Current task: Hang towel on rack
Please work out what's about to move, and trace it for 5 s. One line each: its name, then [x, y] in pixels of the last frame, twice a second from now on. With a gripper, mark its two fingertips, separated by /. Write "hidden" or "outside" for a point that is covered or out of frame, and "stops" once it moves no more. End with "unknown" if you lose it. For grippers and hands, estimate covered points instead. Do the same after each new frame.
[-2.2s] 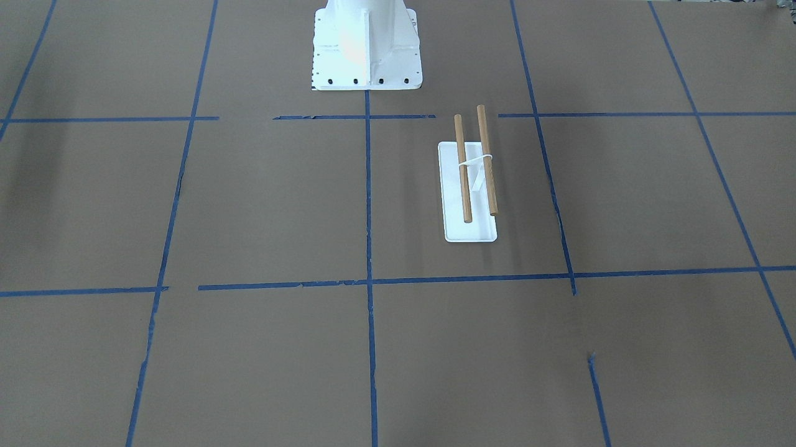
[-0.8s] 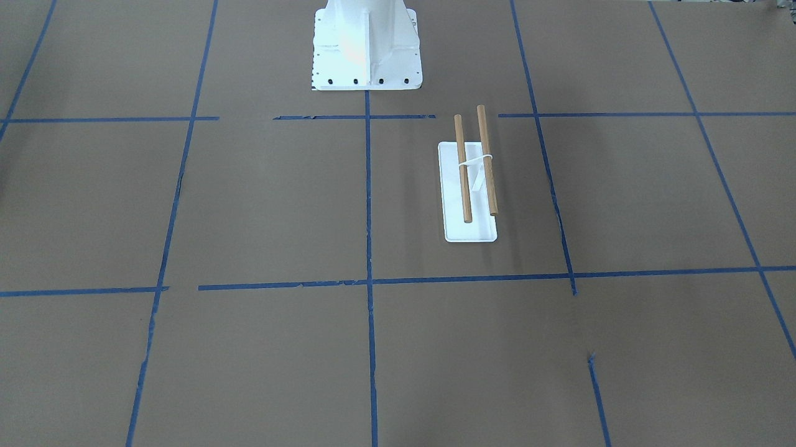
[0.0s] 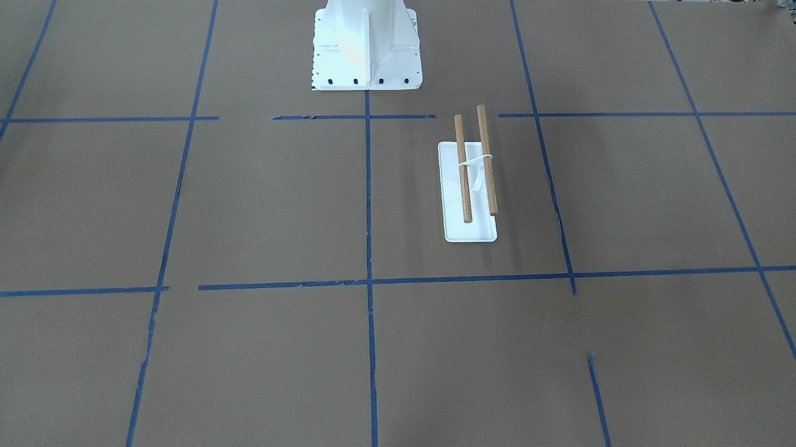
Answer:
purple towel: hidden hidden hidden [7, 252] [61, 251] [143, 250] [220, 244] [277, 218] [314, 199] [330, 188] [347, 176]
robot's left gripper: outside outside outside outside outside [735, 224]/[680, 199] [574, 205]/[527, 191] [483, 185]/[438, 183] [433, 179]/[390, 186] [405, 168]/[362, 175] [391, 166]/[349, 172]
robot's right gripper: outside outside outside outside [4, 248]/[4, 249] [105, 250]/[104, 251] [205, 221]/[205, 222] [287, 184]/[287, 184] [334, 153]/[334, 153] [355, 138]/[355, 139] [360, 134]/[359, 135]

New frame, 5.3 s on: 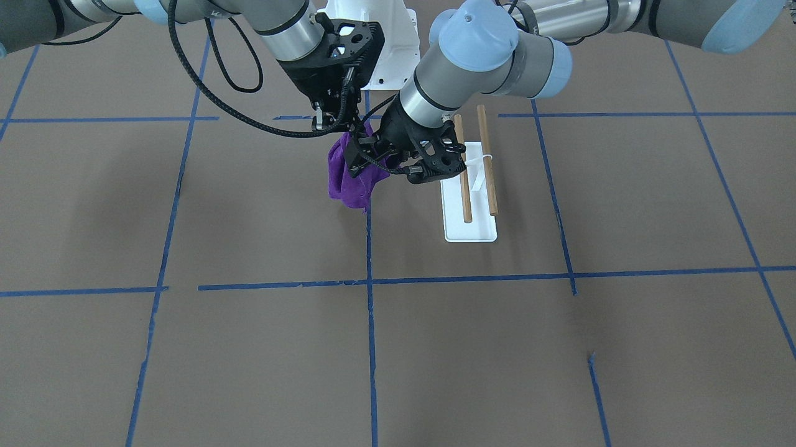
purple towel: [356, 170] [361, 182] [366, 194] [394, 197] [429, 199] [465, 198] [481, 197] [472, 200] stops
robot's left gripper: [385, 168]/[350, 173] [366, 171]/[364, 171] [371, 175]/[370, 175] [400, 178]/[398, 178] [455, 177]/[453, 177] [528, 187]/[527, 187] [555, 193]/[554, 193] [562, 197]/[557, 196] [606, 201]/[570, 195] [762, 202]/[708, 189] outside
robot's right gripper: [361, 134]/[361, 134] [360, 134]/[360, 134] [354, 133]/[353, 136] [319, 134]/[297, 167] [211, 185]/[167, 217] [43, 236]/outside outside outside outside outside outside

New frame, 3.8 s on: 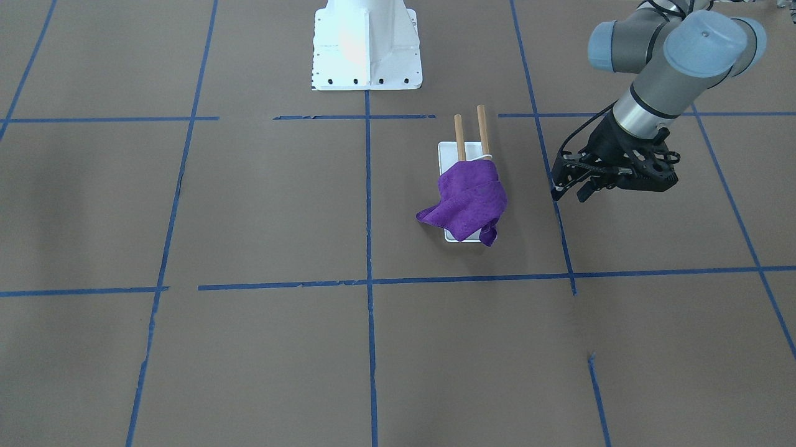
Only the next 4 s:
robot's left gripper: [572, 200]/[557, 199] [673, 205]/[625, 193] outside/[789, 177] outside outside stops

